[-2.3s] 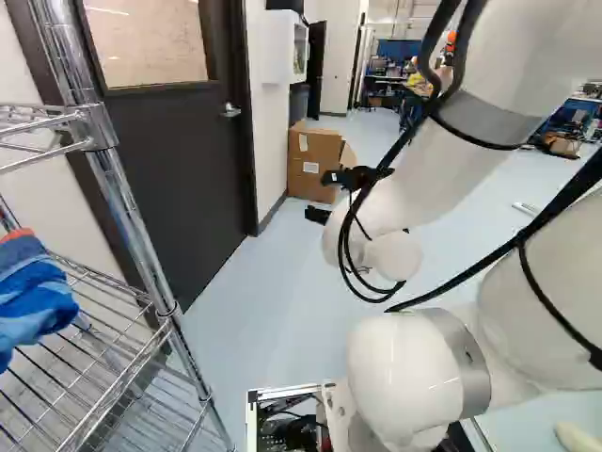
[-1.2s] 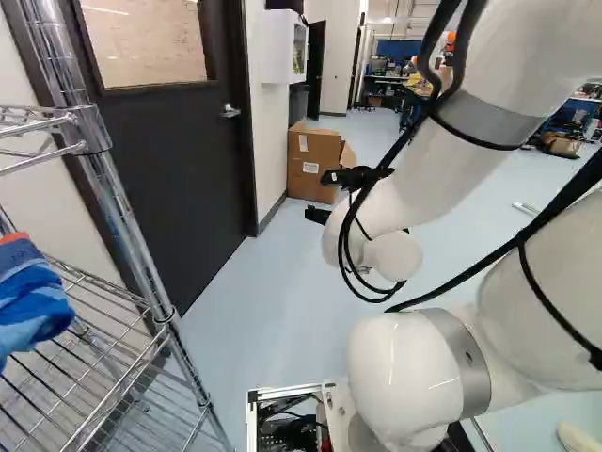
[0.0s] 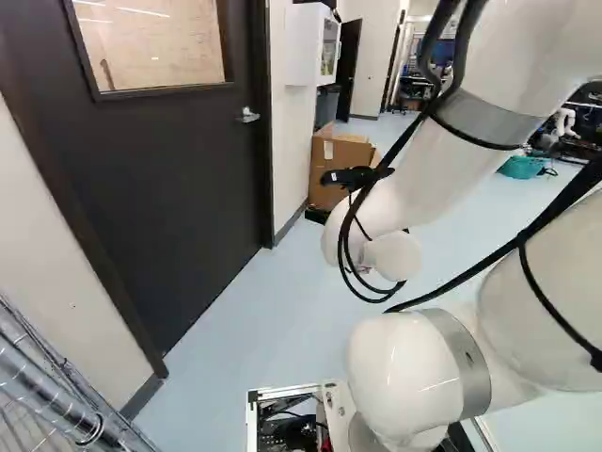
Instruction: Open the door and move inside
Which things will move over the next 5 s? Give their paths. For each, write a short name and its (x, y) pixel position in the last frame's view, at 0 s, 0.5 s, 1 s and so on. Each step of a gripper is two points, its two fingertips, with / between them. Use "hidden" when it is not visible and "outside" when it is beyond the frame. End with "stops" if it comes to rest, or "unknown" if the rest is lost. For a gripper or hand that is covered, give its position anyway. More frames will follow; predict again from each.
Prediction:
black door with window: (161, 152) (167, 153) (184, 155) (207, 157) (230, 158) (223, 164) (217, 166) stops
robot's right gripper: (312, 205)/(352, 203) (312, 205)/(352, 203) (312, 205)/(352, 203) (312, 205)/(352, 203) (312, 205)/(352, 203) (312, 205)/(352, 203) (312, 205)/(352, 203) (311, 202)/(351, 200) (313, 188)/(353, 187) (316, 174)/(356, 174) (319, 161)/(358, 161)

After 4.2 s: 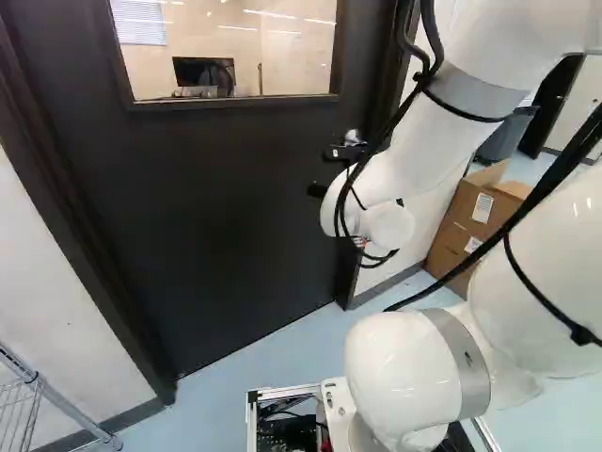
robot's right gripper: (314, 183)/(354, 182) (317, 169)/(357, 169) (318, 157)/(358, 155) (316, 149)/(356, 143) (316, 142)/(355, 131) (316, 135)/(354, 121) (315, 135)/(352, 122) (313, 145)/(349, 133) (311, 155)/(346, 143) (310, 165)/(345, 154) (312, 174)/(344, 163)

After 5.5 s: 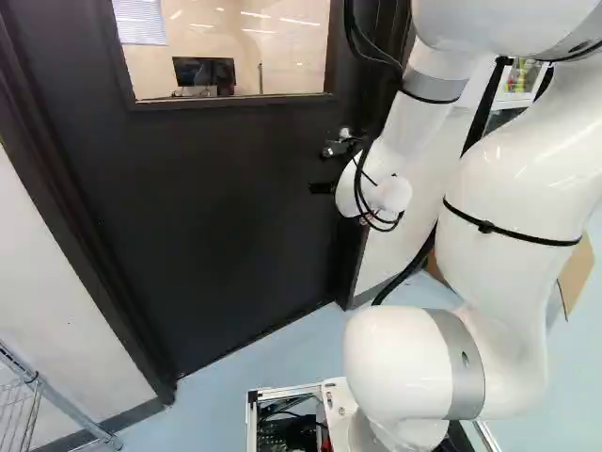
black door with window: (214, 165) (214, 165) (213, 164) (212, 163) (210, 161) (206, 159) (201, 157) (196, 155) (190, 154) (185, 152) (184, 152)
robot's right gripper: (311, 182)/(343, 173) (310, 181)/(342, 171) (307, 173)/(339, 163) (303, 168)/(333, 158) (298, 165)/(327, 154) (291, 163)/(318, 151) (286, 161)/(311, 148) (279, 160)/(302, 145) (272, 159)/(293, 143) (267, 158)/(287, 142) (267, 159)/(287, 142)

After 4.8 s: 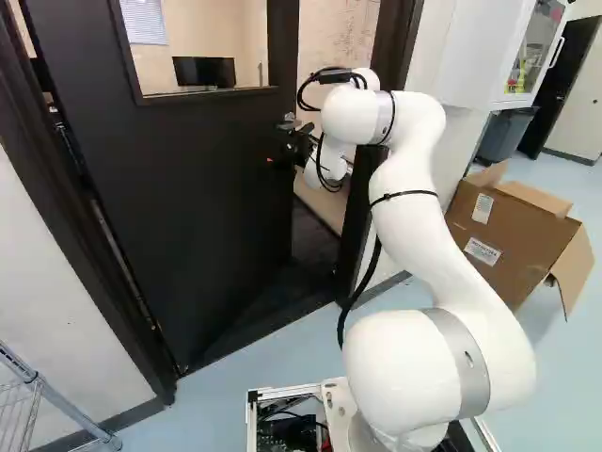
robot's right gripper: (267, 159)/(287, 142) (267, 160)/(288, 144) (269, 161)/(292, 147) (273, 164)/(299, 152) (280, 166)/(308, 156) (285, 168)/(315, 160) (289, 172)/(321, 165) (293, 177)/(327, 170) (297, 182)/(333, 176) (303, 186)/(341, 182) (303, 186)/(341, 182)

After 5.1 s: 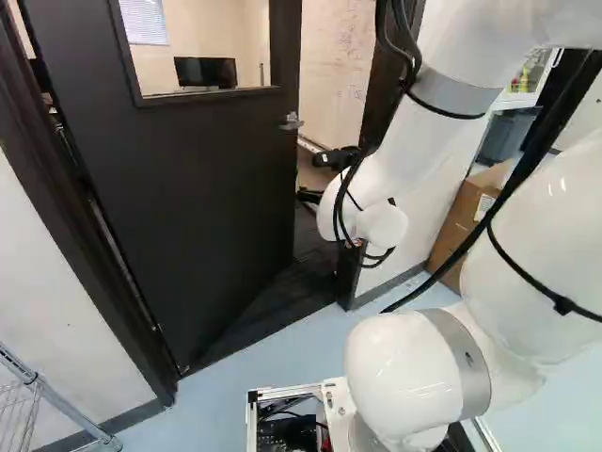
black door with window: (184, 152) (202, 153) (229, 153) (256, 153) (264, 156) (267, 160) (267, 160) (266, 159) (261, 157) (252, 155) (242, 153)
robot's right gripper: (303, 186)/(341, 182) (303, 186)/(341, 182) (303, 186)/(341, 182) (303, 186)/(341, 182) (303, 186)/(341, 182) (303, 186)/(341, 182) (301, 185)/(339, 181) (298, 180)/(335, 178) (293, 175)/(329, 175) (283, 173)/(319, 172) (273, 171)/(308, 170)

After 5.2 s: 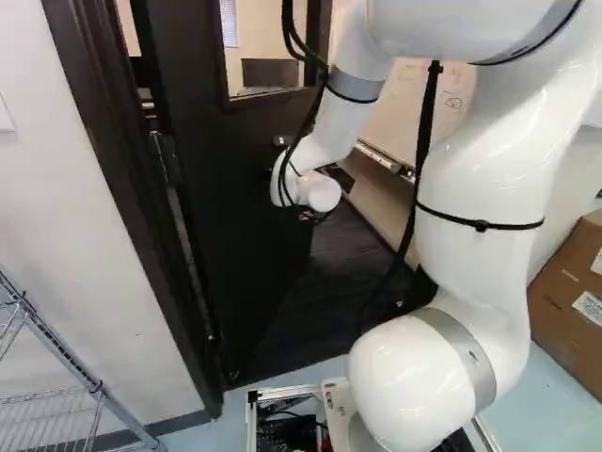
black door with window: (238, 153) (229, 151) (220, 149) (212, 148) (204, 147) (196, 147) (191, 147) (188, 148) stops
robot's right gripper: (268, 170)/(303, 169) (258, 169)/(292, 167) (248, 168)/(282, 165) (237, 167)/(271, 164) (225, 168)/(260, 163) (218, 169)/(252, 162) (212, 172)/(245, 162) (206, 173)/(239, 162) (206, 173)/(239, 162) (217, 173)/(250, 162) (226, 172)/(259, 162)

